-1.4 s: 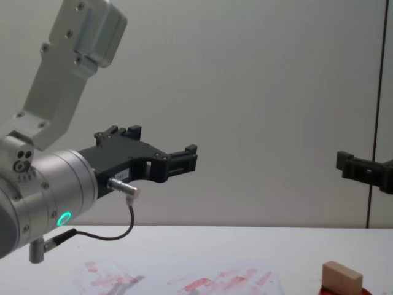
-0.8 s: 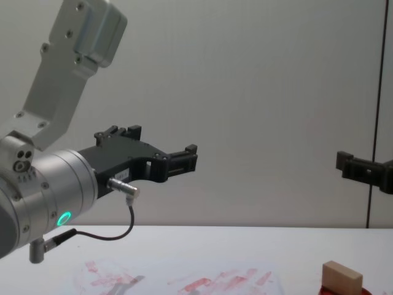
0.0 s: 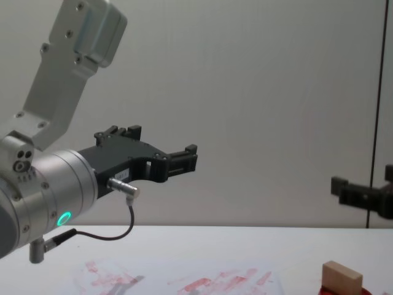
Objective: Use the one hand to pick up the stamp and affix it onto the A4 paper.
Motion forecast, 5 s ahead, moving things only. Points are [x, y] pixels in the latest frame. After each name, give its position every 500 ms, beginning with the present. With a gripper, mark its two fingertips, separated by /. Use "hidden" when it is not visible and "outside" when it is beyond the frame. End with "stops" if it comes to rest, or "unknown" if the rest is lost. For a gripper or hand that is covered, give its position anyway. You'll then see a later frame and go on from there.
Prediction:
wooden block stamp: [342, 280] [342, 280] [342, 280] [342, 280] [343, 280] [329, 255] [303, 244] [281, 265] [274, 286] [274, 293] [274, 294]
right gripper: [336, 186]/[389, 173] [333, 230]/[382, 213] [324, 265]/[371, 244] [323, 281]/[360, 263] [338, 280]/[355, 270] [325, 252]/[340, 243] [300, 240]/[314, 232] [278, 262]/[291, 253] [270, 288]/[283, 277] [270, 294]/[283, 289] [271, 294]/[284, 294]

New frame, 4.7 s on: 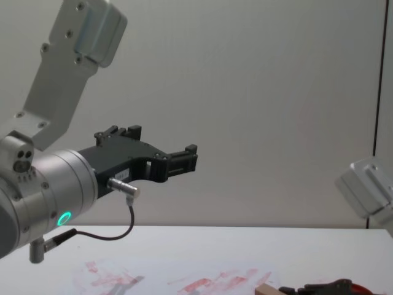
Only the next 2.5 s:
wooden block stamp: [274, 294] [276, 288] [288, 259] [310, 239] [329, 261] [348, 283]
right gripper: [270, 294]/[283, 293] [273, 288]/[286, 283] [285, 258]/[298, 249] [306, 238]/[320, 228] [324, 261]/[340, 251] [342, 285]/[360, 273]

